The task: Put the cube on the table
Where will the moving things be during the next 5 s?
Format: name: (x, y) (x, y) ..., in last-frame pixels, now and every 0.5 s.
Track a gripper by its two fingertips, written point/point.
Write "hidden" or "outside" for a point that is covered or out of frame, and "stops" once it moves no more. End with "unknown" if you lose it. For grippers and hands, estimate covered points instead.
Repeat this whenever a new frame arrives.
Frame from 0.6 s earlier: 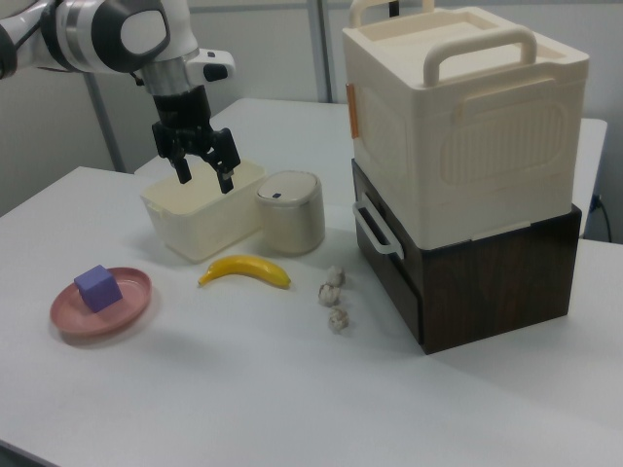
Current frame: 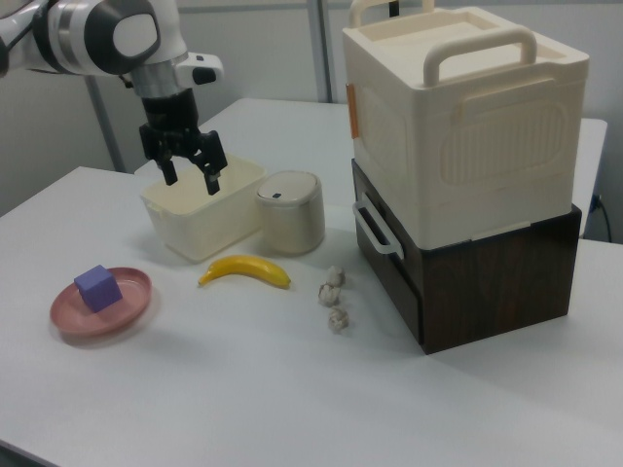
purple cube: (97, 288) (98, 288) (98, 289) (98, 289) (95, 288) (92, 288) (90, 286) (108, 270) (125, 255) (194, 284) (236, 304)
pink plate: (101, 302) (101, 302) (101, 302) (101, 302) (103, 303) (105, 305) (107, 306) (114, 304) (120, 302) stops
gripper: (214, 192)/(176, 184) (156, 217)/(121, 206) (110, 256)/(81, 245) (114, 290)/(89, 280) (108, 292)/(84, 281) (108, 294)/(84, 285) (108, 297)/(84, 287) (109, 296)/(87, 287) (137, 269)/(120, 262) (247, 297)/(223, 294) (262, 301)/(225, 298)

